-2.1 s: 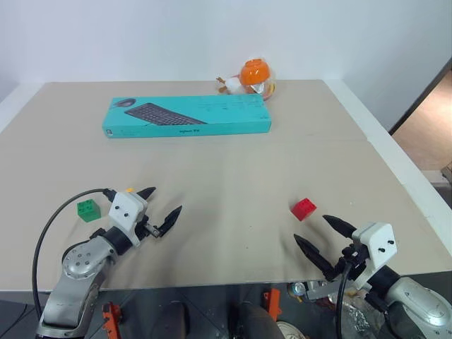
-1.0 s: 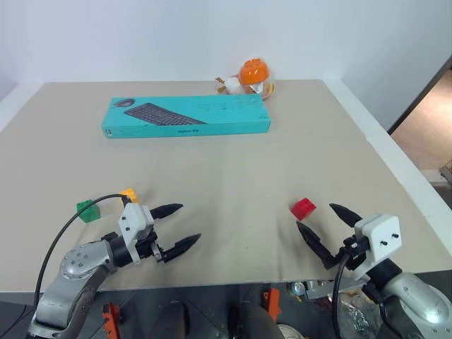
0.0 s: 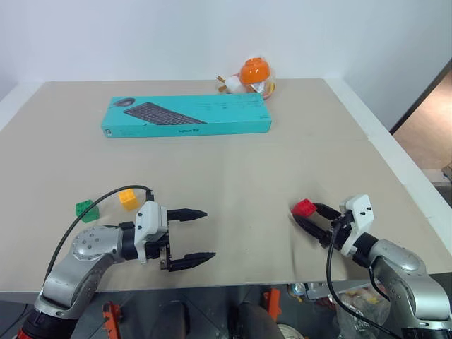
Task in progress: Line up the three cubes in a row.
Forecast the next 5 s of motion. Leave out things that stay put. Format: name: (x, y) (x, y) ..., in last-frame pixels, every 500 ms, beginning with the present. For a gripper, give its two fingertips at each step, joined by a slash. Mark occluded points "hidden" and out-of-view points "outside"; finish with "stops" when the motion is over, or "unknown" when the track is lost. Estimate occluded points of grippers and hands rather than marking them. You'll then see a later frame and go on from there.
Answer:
red cube: (304, 209) (277, 204) (244, 198) (231, 197) stops
green cube: (88, 210) (88, 210) (88, 210) (87, 211) (86, 212) (86, 212) hidden (86, 212) (80, 212) (72, 210) (101, 186)
left gripper: (208, 214)/(216, 254) (194, 212)/(207, 246) (178, 209)/(196, 236) (173, 203)/(194, 228) (175, 196)/(197, 220) (160, 190)/(186, 209) (87, 179)/(126, 181) (55, 206)/(95, 197) (60, 210)/(92, 203) (62, 209)/(83, 205) (91, 184)/(113, 186)
right gripper: (311, 203)/(292, 214) (282, 197)/(270, 209) (247, 189)/(240, 204) (233, 187)/(229, 204) (231, 186)/(228, 206) (227, 177)/(224, 208) (213, 168)/(209, 204) (206, 168)/(201, 204) (209, 169)/(204, 205) (211, 168)/(206, 204) (218, 165)/(212, 201)

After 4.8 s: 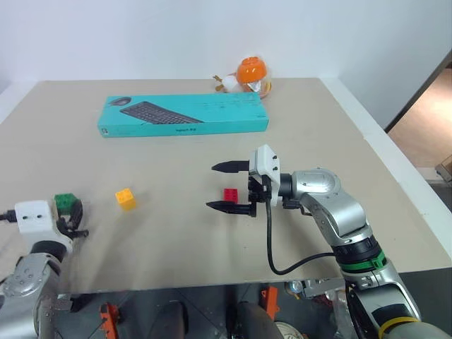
green cube: (66, 205) (151, 168) (179, 183) (190, 193) (196, 197) (194, 194) (193, 196) (190, 196) stops
left gripper: (56, 203)/(78, 200) (145, 164)/(163, 175) (178, 176)/(187, 194) (189, 185)/(196, 204) (195, 191)/(201, 208) (193, 187)/(199, 204) (192, 189)/(197, 206) (191, 182)/(191, 208) (151, 158)/(167, 180) (83, 168)/(120, 171) (94, 200)/(131, 193)
right gripper: (211, 168)/(206, 204) (230, 161)/(222, 197) (242, 161)/(233, 196) (245, 165)/(236, 201) (246, 169)/(237, 203) (248, 172)/(238, 206) (249, 171)/(238, 205) (249, 171)/(239, 205) (247, 169)/(239, 202) (243, 170)/(237, 204) (245, 172)/(240, 206)

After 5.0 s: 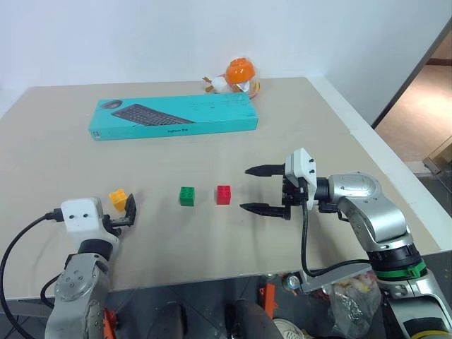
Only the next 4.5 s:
yellow cube: (119, 201) (119, 201) (119, 201) (126, 199) (133, 197) (142, 195) stops
left gripper: (94, 200)/(131, 194) (100, 197)/(130, 191) (103, 199)/(135, 195) (112, 199)/(139, 196) (121, 199)/(143, 198) (131, 198)/(153, 198) (134, 197)/(161, 198) (133, 192)/(164, 198) (170, 183)/(188, 208) (149, 142)/(168, 162)
right gripper: (244, 172)/(239, 206) (250, 175)/(244, 208) (247, 169)/(242, 203) (248, 170)/(242, 204) (248, 170)/(243, 204) (250, 172)/(244, 205) (252, 173)/(246, 206) (253, 172)/(246, 205) (268, 151)/(257, 181) (264, 154)/(251, 182)

